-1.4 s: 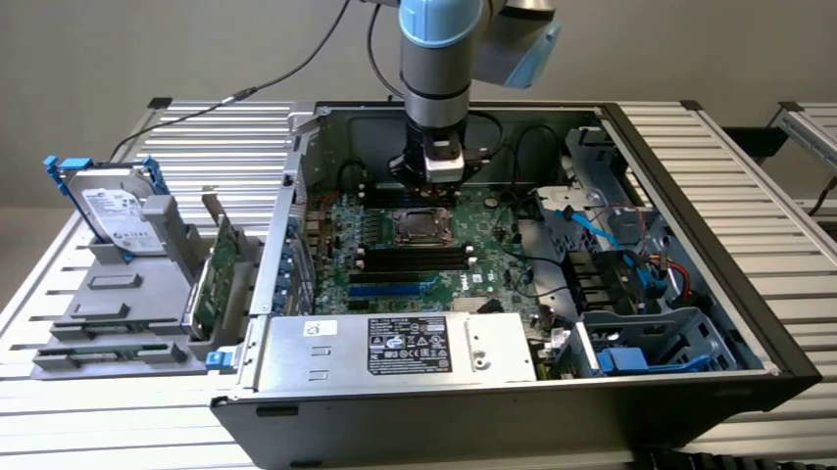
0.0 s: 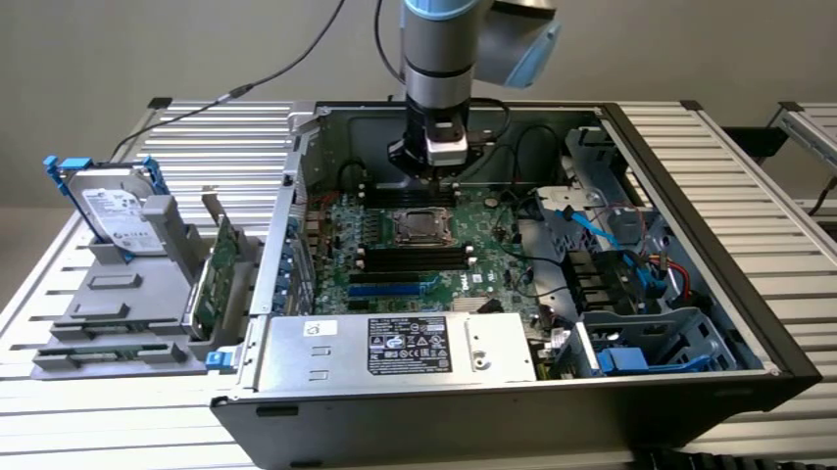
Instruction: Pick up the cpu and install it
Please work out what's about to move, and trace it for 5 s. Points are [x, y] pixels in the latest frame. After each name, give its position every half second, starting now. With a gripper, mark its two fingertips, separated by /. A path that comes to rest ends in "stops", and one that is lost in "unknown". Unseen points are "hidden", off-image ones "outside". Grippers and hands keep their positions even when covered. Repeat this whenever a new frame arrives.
gripper: [433, 192]/[433, 192] [434, 193]/[434, 193] [435, 199]/[436, 198] [437, 205]/[438, 205] [439, 210]/[439, 210] [439, 217]/[439, 217] [432, 224]/[432, 224] [421, 227]/[421, 227] [409, 228]/[409, 228] stops

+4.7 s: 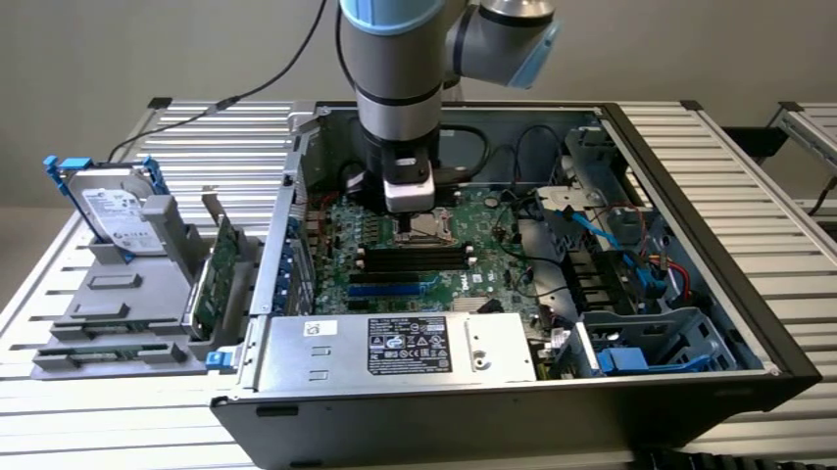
gripper: [405, 227]/[405, 227] [401, 228]/[401, 228] [397, 228]/[397, 228] [396, 228]/[397, 228] [396, 228]/[396, 228] [394, 230]/[395, 230] [392, 230]/[392, 230] stops

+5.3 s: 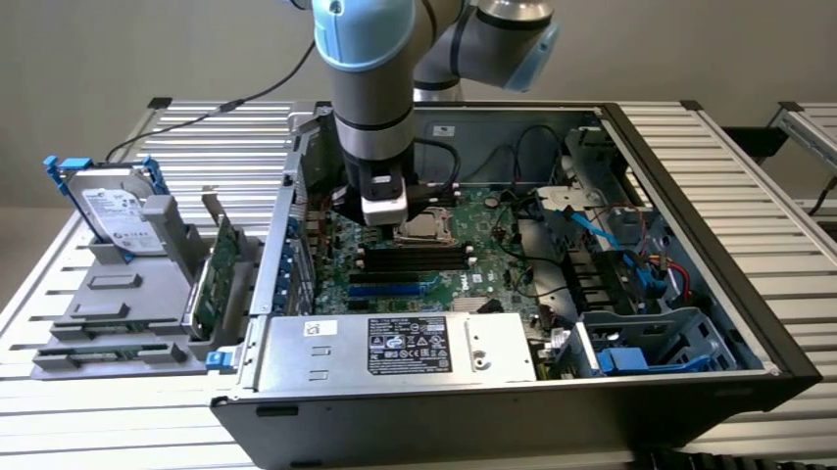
gripper: [388, 235]/[389, 235] [388, 236]/[388, 236] [387, 236]/[388, 236] [387, 236]/[387, 236] [387, 237]/[387, 237] [387, 237]/[388, 237] [387, 233]/[388, 233] [387, 231]/[387, 231] [387, 218]/[387, 218] [392, 211]/[393, 211] [403, 210]/[404, 210]

